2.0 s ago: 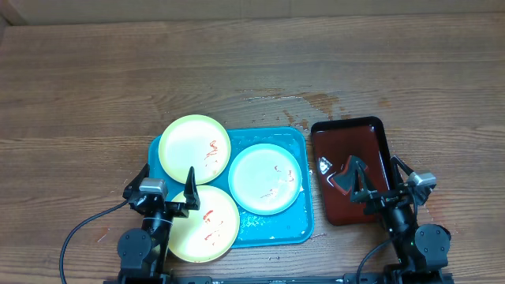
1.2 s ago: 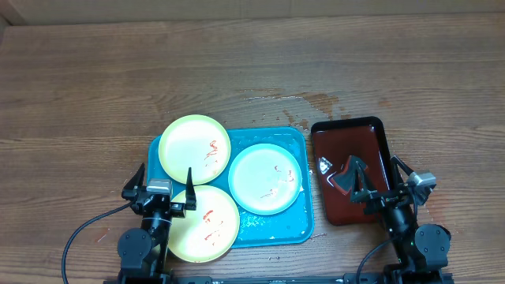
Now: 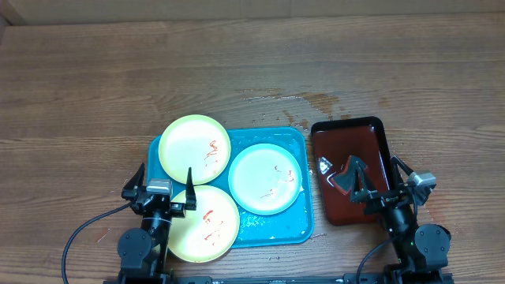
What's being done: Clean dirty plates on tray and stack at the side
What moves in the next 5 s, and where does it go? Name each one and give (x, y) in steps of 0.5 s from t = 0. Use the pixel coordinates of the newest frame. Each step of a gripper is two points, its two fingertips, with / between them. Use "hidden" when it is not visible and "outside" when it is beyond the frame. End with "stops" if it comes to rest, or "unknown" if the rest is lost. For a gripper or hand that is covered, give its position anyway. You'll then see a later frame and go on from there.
robot's left gripper: (146, 165)/(189, 169) (146, 165)/(189, 169) (146, 165)/(189, 169) (146, 165)/(189, 169) (146, 165)/(189, 169) (146, 165)/(189, 169) (146, 165)/(189, 169) (146, 165)/(189, 169) (146, 165)/(189, 169) (163, 161)/(204, 174) (168, 156)/(208, 169)
robot's right gripper: (356, 164)/(392, 159) (356, 164)/(391, 159) (356, 164)/(392, 159) (356, 164)/(392, 159) (356, 164)/(392, 159) (356, 164)/(392, 159) (345, 182)/(379, 184) (360, 160)/(399, 168) (343, 162)/(380, 181) (340, 161)/(376, 179) (339, 156)/(375, 174)

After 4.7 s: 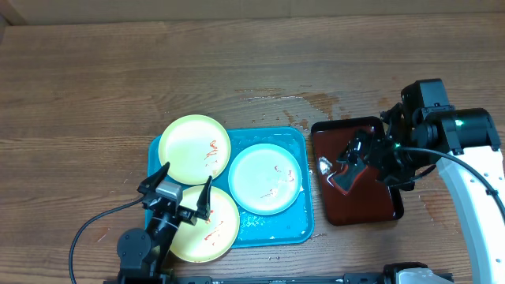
red and dark sponge: (349, 174) (349, 174) (349, 174) (349, 174) (349, 174) (349, 174) (349, 174) (349, 174) (351, 173) (351, 168) (356, 166)
robot's left gripper: (171, 165)/(210, 179) (170, 138)/(210, 149) (204, 136)/(239, 142) (217, 142)/(253, 150) (212, 148)/(251, 150) (215, 149)/(254, 152) (215, 150)/(254, 153) (215, 150)/(254, 153) (216, 148)/(254, 151) stops
robot's right gripper: (339, 159)/(376, 176) (339, 156)/(375, 174) (339, 156)/(375, 174) (339, 156)/(375, 174) (343, 150)/(380, 169) (336, 160)/(365, 184) (344, 162)/(360, 183) (351, 175)/(356, 183) (353, 170)/(353, 171) (349, 169)/(350, 169) (353, 158)/(353, 158)

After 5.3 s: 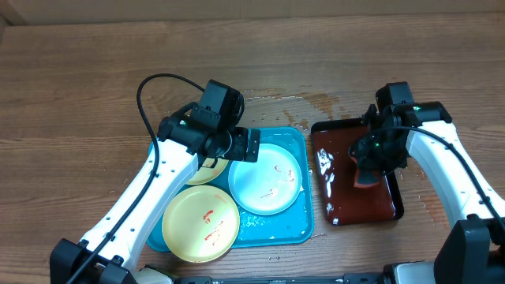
robot's right gripper: (363, 168)/(363, 168) (362, 160)/(362, 160) (343, 167)/(370, 170) (340, 162)/(376, 174) (342, 153)/(378, 168) (333, 160)/(364, 160) (326, 164)/(356, 157) (333, 174)/(365, 168) (332, 181)/(366, 179) (338, 172)/(374, 174) (331, 171)/(365, 176)

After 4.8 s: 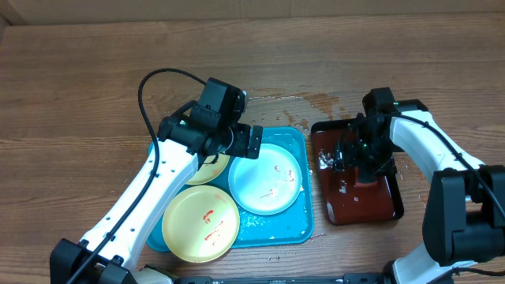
red and dark sponge: (365, 169) (364, 165) (364, 161) (364, 160) (364, 159) (363, 162) (358, 160) (360, 161) stops
robot's left gripper: (220, 136)/(258, 142) (220, 136)/(258, 142) (220, 136)/(258, 142) (220, 137)/(258, 143) (219, 139)/(257, 145) (219, 140)/(257, 146) (219, 140)/(257, 146) (229, 142)/(246, 145) (228, 160)/(244, 162) (234, 174)/(244, 176) (224, 184)/(258, 189)
robot's right gripper: (333, 173)/(368, 177) (332, 166)/(366, 170) (335, 155)/(369, 158) (341, 156)/(376, 158) (346, 148)/(377, 151) (347, 163)/(365, 168) (358, 158)/(358, 159) (363, 169)/(363, 169) (360, 161)/(360, 161) (359, 165)/(359, 165) (358, 166)/(358, 166)

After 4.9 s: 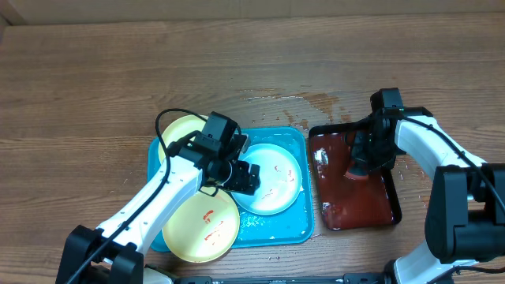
red and dark sponge: (360, 165) (360, 165) (360, 165) (360, 165) (359, 166) (360, 168) (359, 175) (354, 165) (342, 161) (304, 161) (266, 167)
light blue plate: (265, 179) (265, 179) (265, 179) (268, 179) (272, 180) (274, 179) (273, 176) (268, 173) (261, 171) stops
robot's left gripper: (227, 180)/(259, 185) (226, 180)/(260, 185) (223, 182)/(253, 184) (232, 183)/(244, 183) (241, 181)/(241, 181) (240, 181)/(240, 181) (238, 179)/(238, 179) (235, 179)/(235, 179) (225, 180)/(226, 179) stops
robot's right gripper: (358, 166)/(358, 166) (358, 166)/(358, 166) (358, 166)/(358, 166) (358, 166)/(358, 166) (358, 166)/(358, 166) (362, 166)/(362, 166) (354, 178)/(354, 178) (355, 165)/(355, 165) (354, 164)/(354, 164) (323, 162)/(323, 162) (264, 166)/(264, 166)

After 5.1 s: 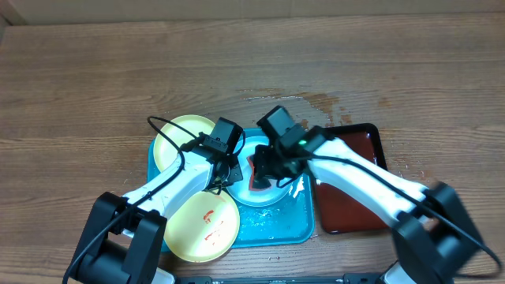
red and dark sponge: (260, 172) (257, 172) (273, 173) (262, 181) (250, 189) (255, 177) (260, 165) (265, 153) (253, 156) (259, 156) (278, 164)
robot's right gripper: (260, 172)/(260, 172) (264, 167)/(264, 167) (279, 172)/(279, 172) (247, 186)/(247, 186) (251, 187)/(251, 187) (278, 173)/(278, 173) (281, 160)/(281, 160) (262, 152)/(262, 152) (244, 155)/(244, 155) (256, 156)/(256, 156) (287, 165)/(287, 165)

